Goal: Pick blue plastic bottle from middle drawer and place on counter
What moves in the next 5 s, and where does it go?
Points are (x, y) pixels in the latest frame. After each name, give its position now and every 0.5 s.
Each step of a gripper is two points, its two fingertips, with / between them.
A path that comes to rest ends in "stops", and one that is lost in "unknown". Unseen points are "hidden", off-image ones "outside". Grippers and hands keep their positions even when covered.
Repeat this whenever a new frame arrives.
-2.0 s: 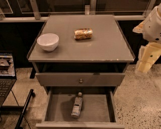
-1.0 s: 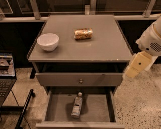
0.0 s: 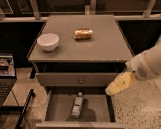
robot gripper with yellow fingers: (107, 93)/(108, 89) (96, 99)/(96, 96) (84, 106)/(85, 103) (82, 107)/(83, 104) (75, 110)/(76, 108) (73, 113)/(76, 110) (73, 114)/(75, 112) (73, 112)/(76, 110) (71, 111)/(78, 109) (69, 110)/(79, 109) (66, 109)/(80, 108)

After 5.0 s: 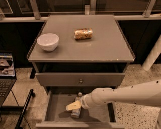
blue-labelled plastic bottle: (77, 106) (77, 106) (77, 106) (77, 106) (77, 106) (77, 106) (77, 106) (77, 106) (77, 106) (76, 106) (74, 105)
robot gripper with yellow fingers: (66, 109)/(80, 108) (66, 108)/(80, 107) (65, 108)/(80, 108) (61, 108)/(80, 109) (61, 109)/(81, 110) (62, 110)/(82, 110) (62, 111)/(83, 111) (62, 111)/(82, 111) (62, 112)/(82, 112) (66, 112)/(78, 112) (68, 112)/(77, 111)

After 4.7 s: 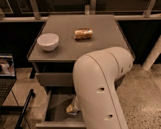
blue-labelled plastic bottle: (75, 105) (74, 105) (73, 105) (72, 105) (73, 108) (75, 113) (77, 115) (79, 115) (79, 114) (80, 110) (82, 103)
robot gripper with yellow fingers: (67, 112)/(77, 112) (68, 112)/(77, 111) (68, 112)/(77, 111) (69, 113)/(76, 110) (71, 117)/(78, 113) (75, 122)/(81, 116) (80, 126)/(86, 119) (84, 127)/(88, 120) (84, 126)/(89, 118) (85, 123)/(90, 115) (87, 118)/(92, 108)

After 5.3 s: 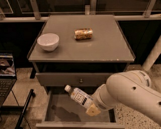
blue-labelled plastic bottle: (83, 99) (83, 99) (84, 93) (84, 78) (84, 65) (84, 54) (84, 43) (86, 42) (86, 42) (86, 42) (85, 46)
robot gripper with yellow fingers: (88, 115)/(94, 103) (88, 114)/(94, 102) (91, 106)/(95, 93) (95, 90)/(95, 76) (95, 76)/(95, 63) (94, 65)/(94, 53) (92, 54)/(94, 43) (91, 53)/(95, 44) (91, 52)/(96, 44) (91, 52)/(96, 44) (89, 54)/(95, 45)

